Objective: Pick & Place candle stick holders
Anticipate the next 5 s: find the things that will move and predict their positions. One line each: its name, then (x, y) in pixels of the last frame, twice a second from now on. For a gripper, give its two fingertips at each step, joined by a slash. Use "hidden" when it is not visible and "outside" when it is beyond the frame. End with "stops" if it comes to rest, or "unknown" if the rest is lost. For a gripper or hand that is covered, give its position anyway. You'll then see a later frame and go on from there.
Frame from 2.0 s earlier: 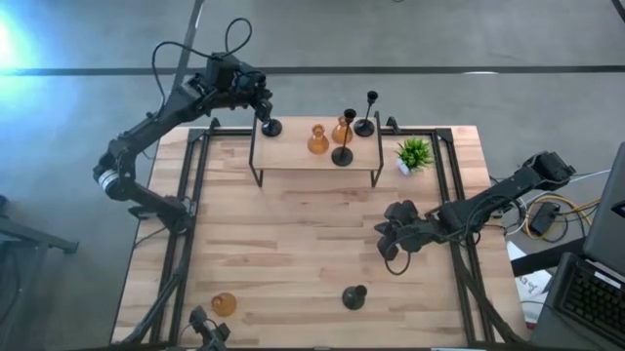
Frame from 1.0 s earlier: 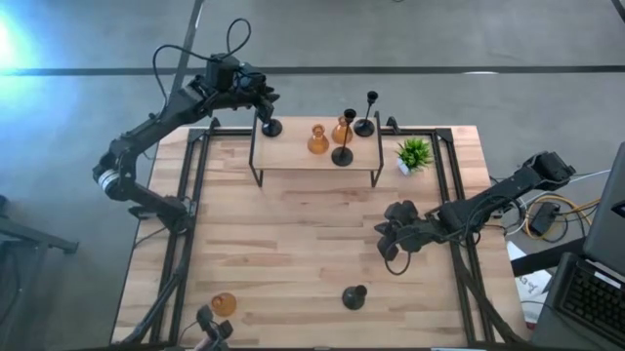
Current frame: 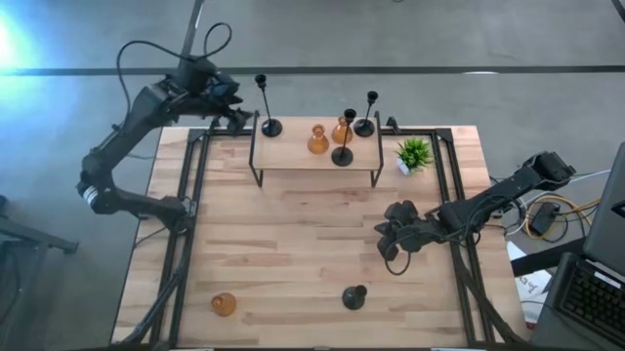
robot's left gripper: (241, 101)/(252, 114) (231, 156)/(233, 167) (269, 214)/(259, 232) (302, 227)/(295, 245) (268, 158)/(277, 175) (231, 131)/(241, 146) (223, 126)/(234, 141) stops
robot's right gripper: (375, 228)/(375, 228) (375, 228)/(375, 228) (375, 227)/(375, 227) (372, 234)/(372, 234) (385, 275)/(385, 275) (381, 275)/(379, 270) (369, 282)/(364, 269) (360, 303)/(354, 291) (352, 301)/(351, 300) (352, 299)/(352, 298) (357, 302)/(352, 291)

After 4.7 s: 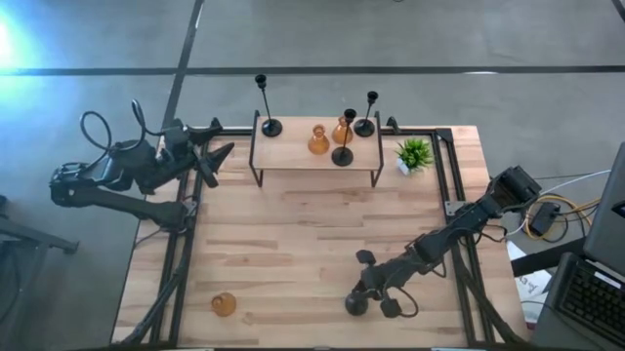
robot's left gripper: (222, 127)/(233, 141) (222, 129)/(233, 143) (231, 137)/(239, 151) (239, 183)/(245, 198) (229, 237)/(230, 258) (218, 261)/(218, 283) (215, 282)/(216, 304) (215, 291)/(215, 313) (214, 287)/(215, 307) (217, 296)/(218, 306) (230, 298)/(231, 300)
robot's right gripper: (355, 300)/(353, 295) (359, 303)/(353, 288) (370, 303)/(365, 287) (389, 288)/(387, 274) (393, 280)/(391, 267) (393, 275)/(392, 261) (392, 275)/(391, 261) (390, 273)/(389, 259) stops

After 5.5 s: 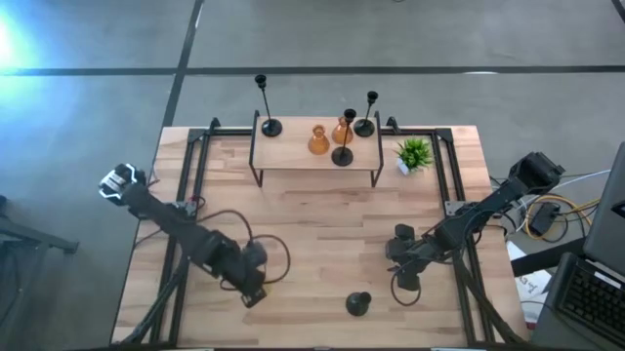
amber glass candle holder: hidden (287, 252) (292, 199) (291, 171) (293, 155) (291, 145) (285, 142) (284, 141) (290, 140) stops
robot's left gripper: (254, 283)/(255, 284) (278, 245)/(279, 246) (282, 187)/(284, 187) (282, 160)/(284, 160) (285, 146)/(286, 146) (282, 137)/(283, 137) (279, 135)/(281, 134) (277, 135)/(278, 135) (283, 132)/(284, 131) stops
robot's right gripper: (388, 270)/(387, 257) (387, 270)/(387, 256) (386, 271)/(385, 257) (387, 268)/(387, 255) (397, 260)/(393, 247) (401, 262)/(396, 249) (380, 242)/(378, 230) (404, 185)/(406, 177) (425, 174)/(426, 172) stops

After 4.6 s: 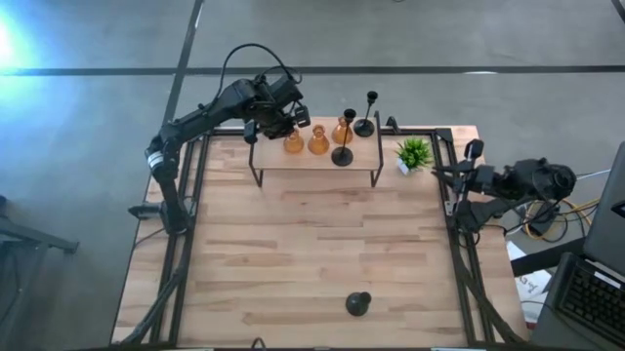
robot's left gripper: (287, 134)/(289, 134) (286, 131)/(288, 130) (287, 129)/(288, 129) (288, 129)/(290, 128) (289, 128)/(292, 127) (288, 129)/(293, 127) (287, 129)/(294, 126) (289, 126)/(296, 123) (289, 126)/(296, 123) (300, 150)/(307, 152) (286, 165)/(286, 165)
robot's right gripper: (430, 172)/(431, 170) (430, 174)/(430, 171) (430, 174)/(430, 171) (429, 174)/(430, 172) (428, 176)/(429, 173) (428, 176)/(429, 173) (428, 176)/(429, 173) (428, 176)/(429, 173) (428, 176)/(429, 173) (428, 176)/(428, 174) (435, 157)/(436, 155)

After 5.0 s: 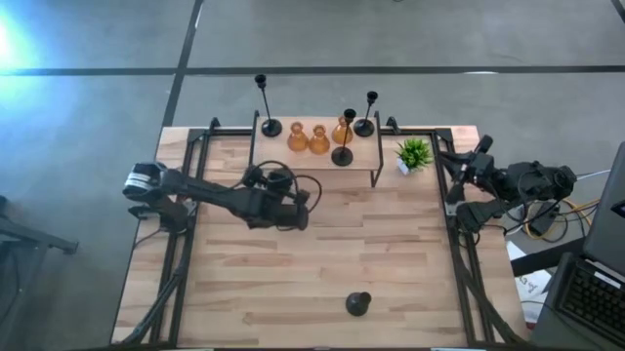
robot's left gripper: (286, 165)/(286, 165) (302, 158)/(302, 158) (304, 143)/(304, 143) (301, 136)/(301, 136) (297, 132)/(297, 132) (297, 131)/(297, 131) (298, 130)/(298, 130) (298, 128)/(298, 128) (298, 142)/(298, 142) (289, 151)/(289, 152) (282, 148)/(282, 148)
robot's right gripper: (435, 157)/(436, 155) (437, 153)/(438, 152) (438, 152)/(439, 150) (438, 152)/(439, 150) (439, 151)/(440, 149) (439, 151)/(440, 149) (439, 151)/(440, 149) (439, 151)/(440, 149) (439, 151)/(440, 149) (411, 189)/(411, 189) (391, 244)/(391, 244)

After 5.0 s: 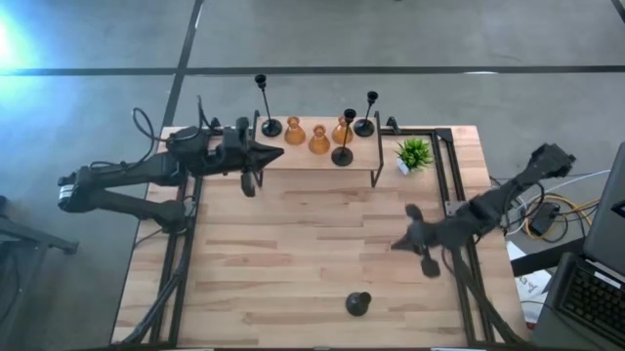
short black candlestick holder: (358, 303) (358, 303) (358, 303) (358, 303) (356, 296) (345, 257) (334, 218) (326, 196) (320, 186) stops
robot's left gripper: (282, 148)/(282, 148) (272, 144)/(272, 145) (271, 144)/(271, 144) (271, 144)/(271, 145) (272, 145)/(272, 145) (277, 149)/(277, 150) (284, 159)/(284, 161) (305, 179)/(303, 187) (320, 175)/(318, 185) (327, 176)/(326, 181) (326, 179)/(326, 180)
robot's right gripper: (391, 244)/(391, 244) (386, 280)/(385, 280) (376, 295)/(375, 289) (367, 309)/(364, 295) (356, 305)/(356, 304) (354, 256)/(354, 256) (337, 203)/(337, 202) (318, 187)/(317, 187) (316, 177)/(316, 176) stops

